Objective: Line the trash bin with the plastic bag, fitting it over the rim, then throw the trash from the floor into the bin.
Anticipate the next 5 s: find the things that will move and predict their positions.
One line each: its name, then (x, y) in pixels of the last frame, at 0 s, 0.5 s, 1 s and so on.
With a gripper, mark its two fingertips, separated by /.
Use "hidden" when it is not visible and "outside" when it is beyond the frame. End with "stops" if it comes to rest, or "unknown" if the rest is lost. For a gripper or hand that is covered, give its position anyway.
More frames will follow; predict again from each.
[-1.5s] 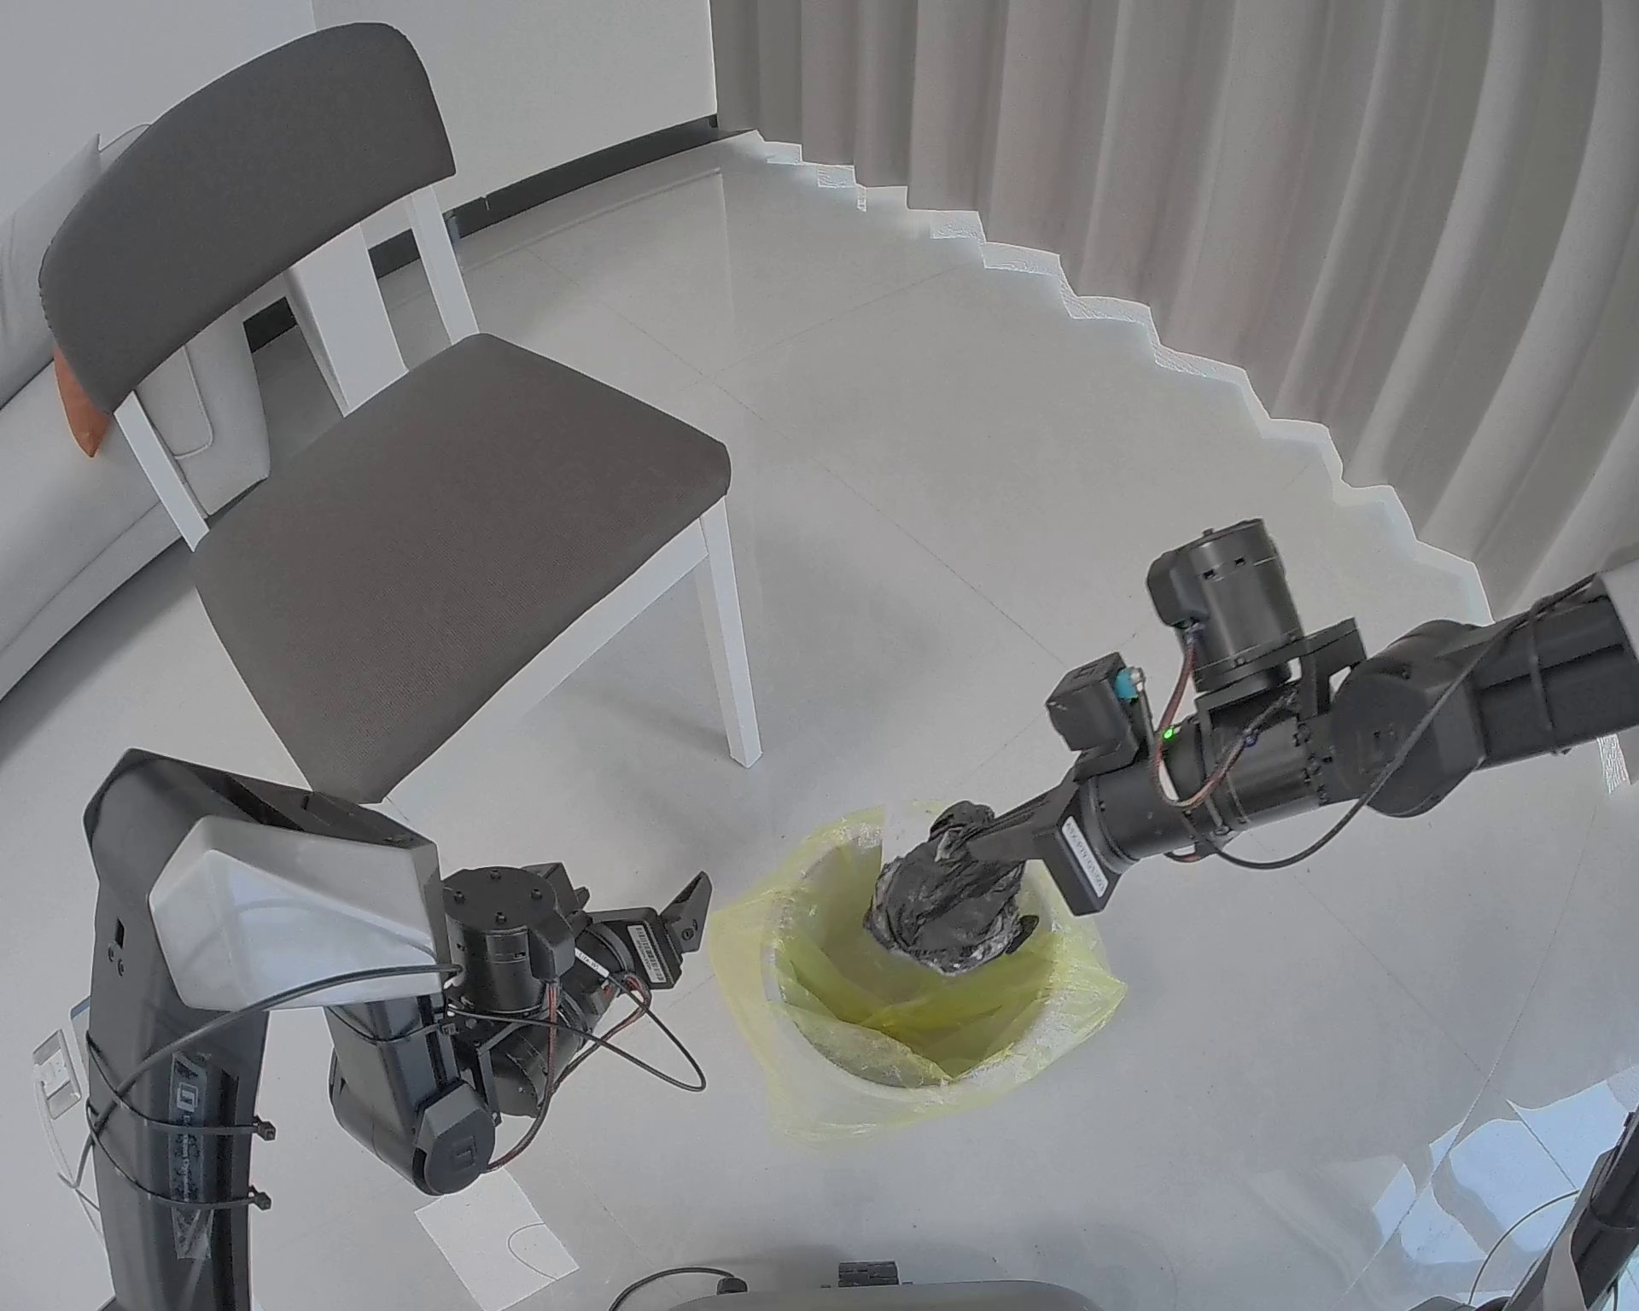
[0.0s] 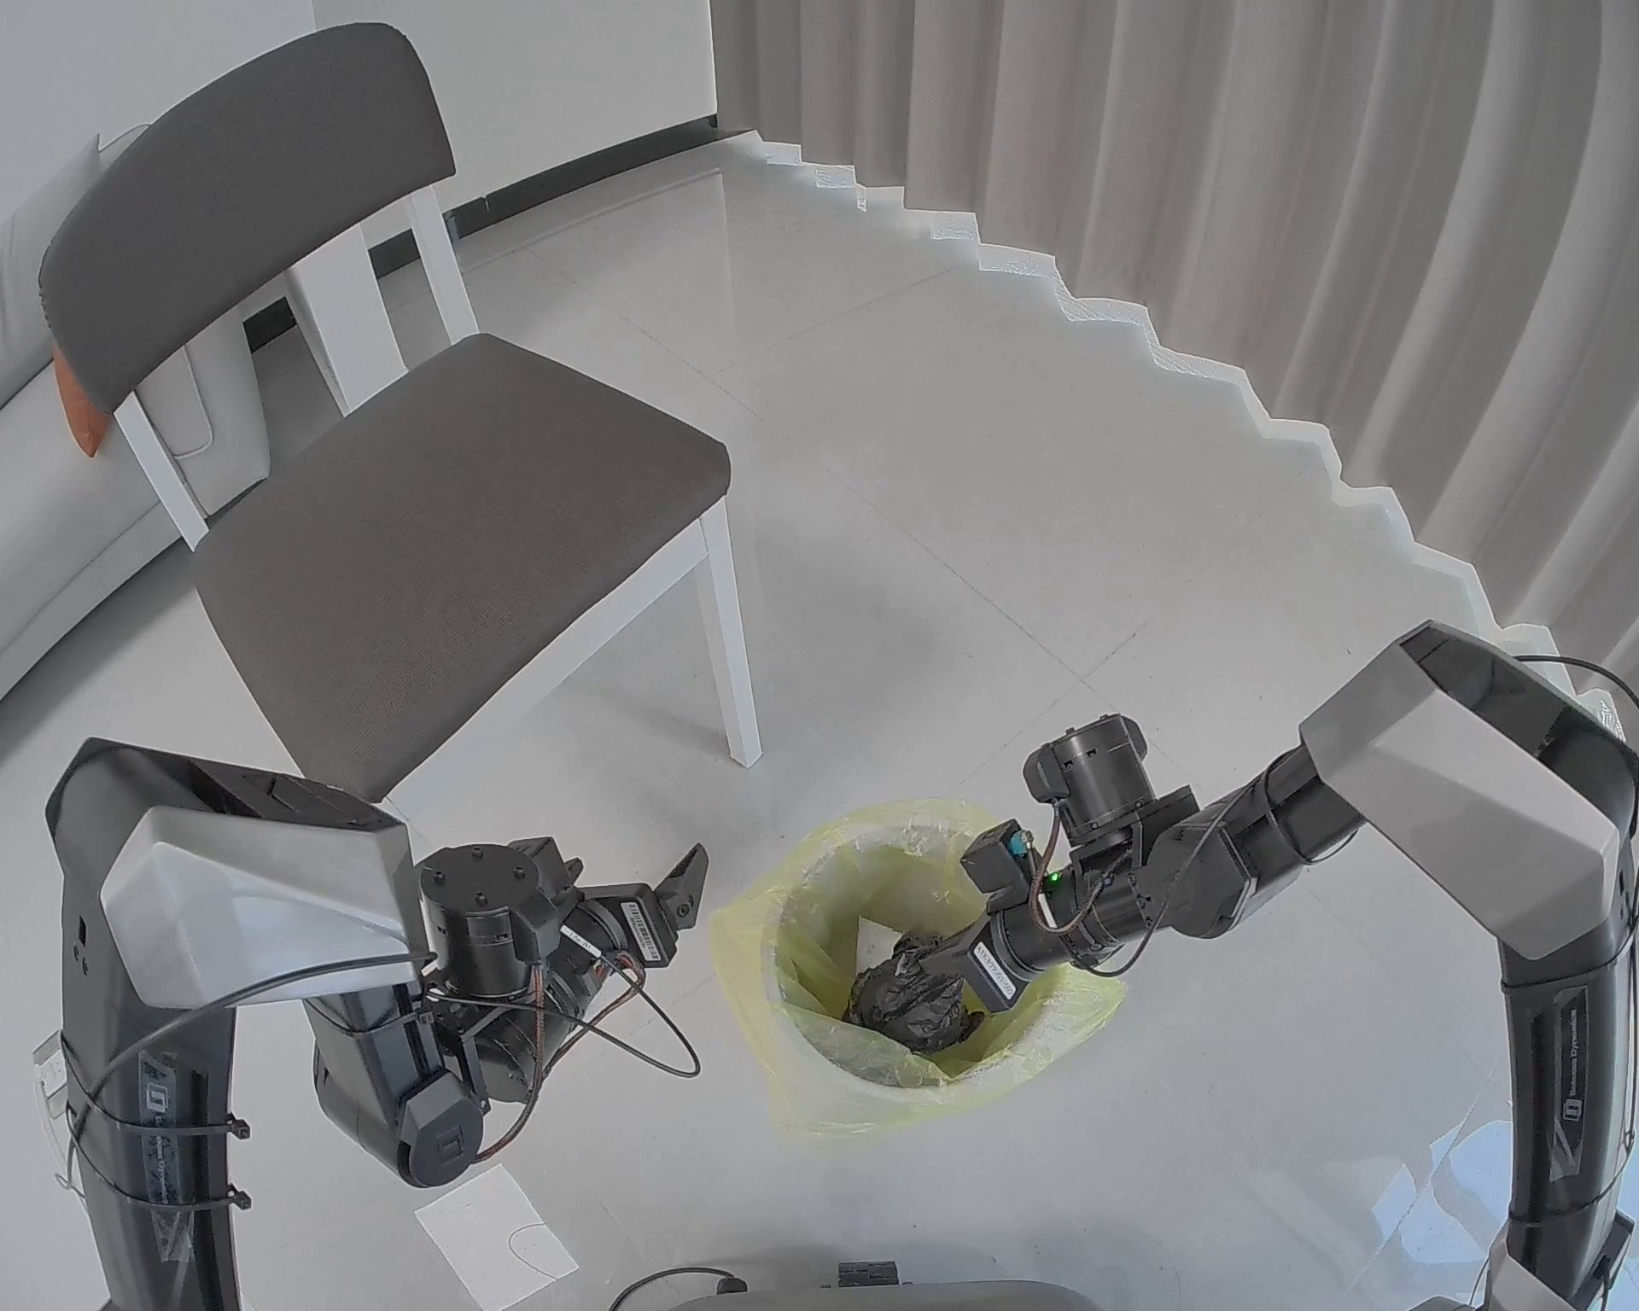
crumpled black plastic trash: (909, 999) (888, 1031) stops
robot's left gripper: (584, 870)/(702, 861) (579, 865)/(698, 855) (597, 881)/(716, 875) (629, 898)/(741, 909) (645, 891)/(751, 910) (560, 864)/(667, 872) (516, 842)/(624, 846) (513, 844)/(623, 846) (514, 833)/(627, 837) (452, 752)/(580, 764) (262, 720)/(392, 743)
robot's right gripper: (925, 961)/(928, 958) (879, 1012)/(923, 959) (877, 1005)/(941, 927) (1096, 851)/(1170, 795) (1171, 858)/(1243, 810) (1144, 928)/(1212, 879) (1111, 956)/(1174, 905) (1067, 922)/(1128, 876) (1161, 886)/(1225, 838) (1310, 693)/(1384, 640) (1574, 693)/(1613, 630)

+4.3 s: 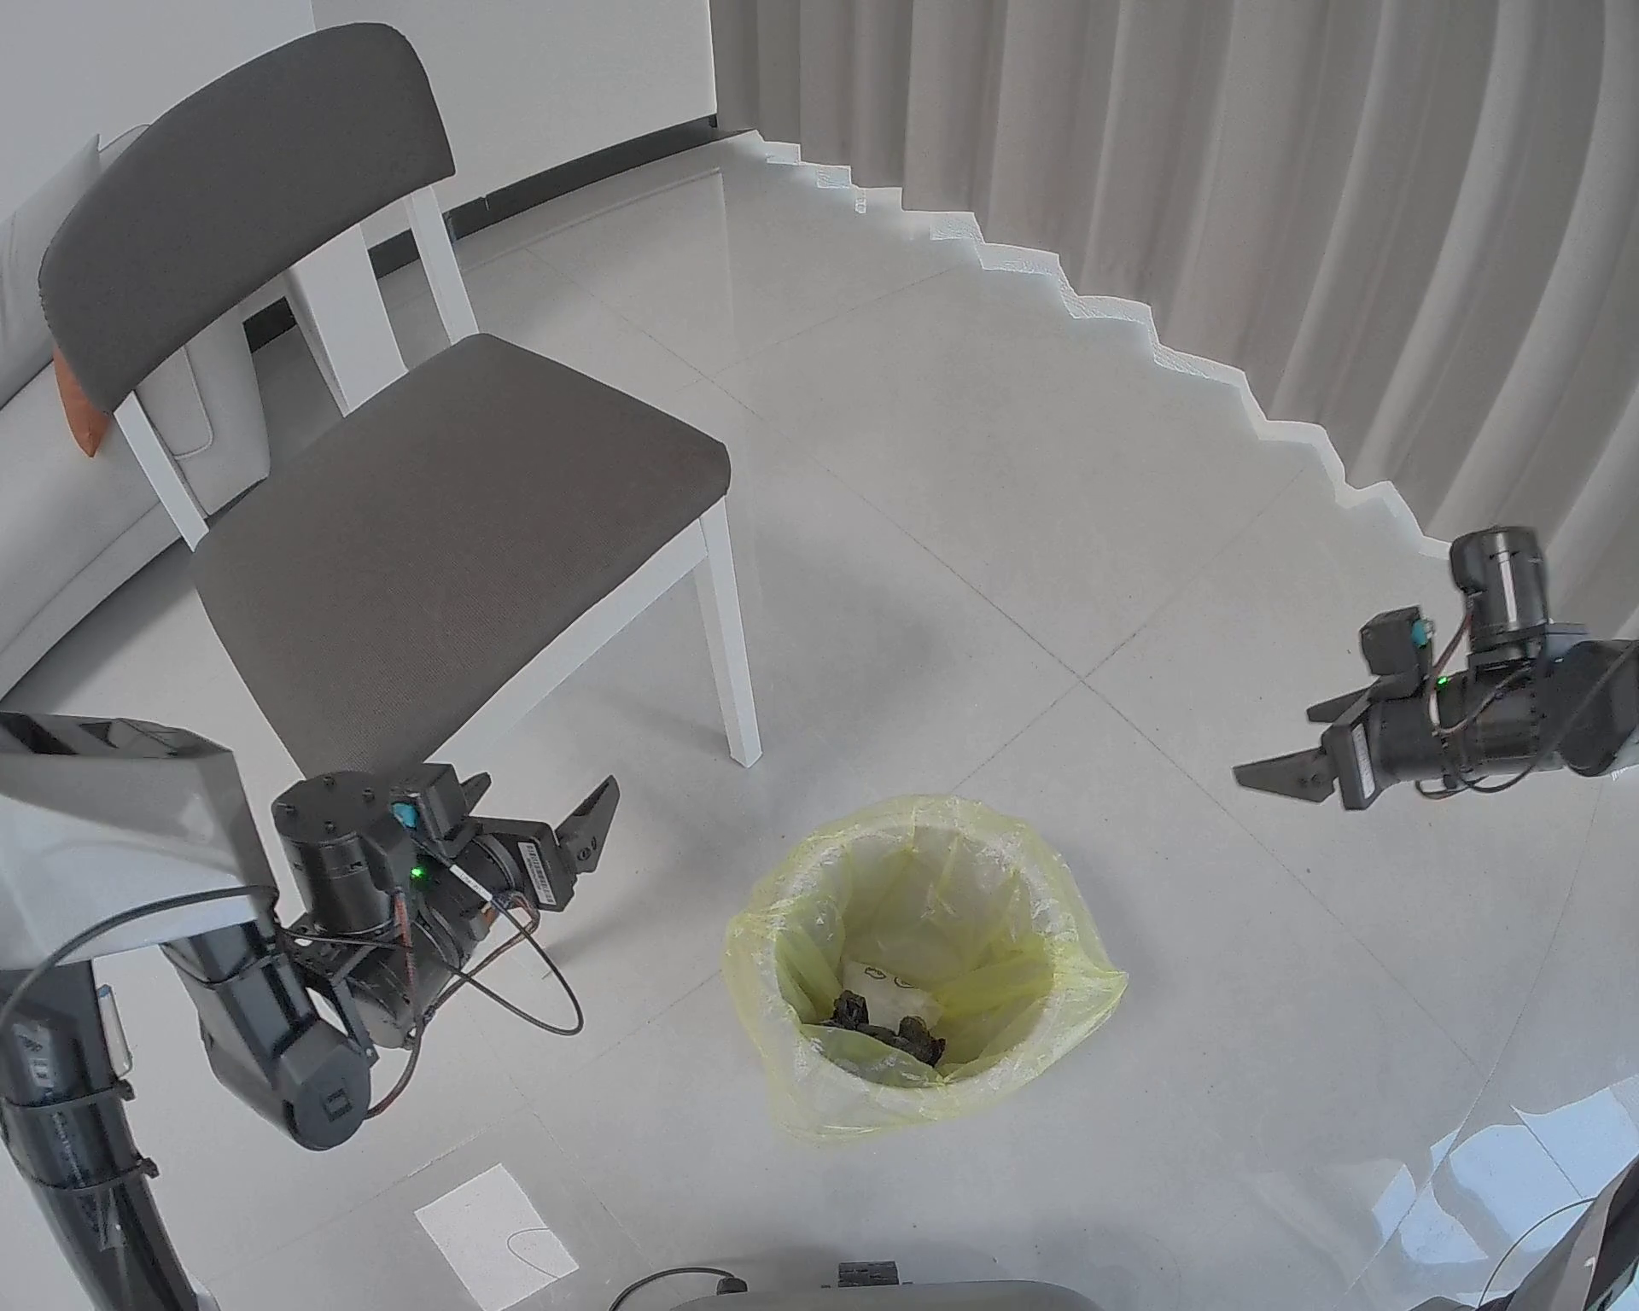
robot's left gripper: (493, 786)/(614, 795) (352, 719)/(486, 738) (121, 780)/(227, 815) (42, 1022)/(128, 1093) (70, 1097)/(178, 1142) (82, 1105)/(199, 1160) stops
robot's right gripper: (1238, 773)/(1309, 718) (1468, 656)/(1528, 602) outside (1550, 1150)/(1600, 1026) (1543, 1117)/(1614, 1034) (1552, 1103)/(1623, 1030) (1568, 1078)/outside (1519, 1138)/(1598, 1056) (1532, 1121)/(1619, 1034) (1589, 1054)/outside (1536, 1111)/(1618, 1043)

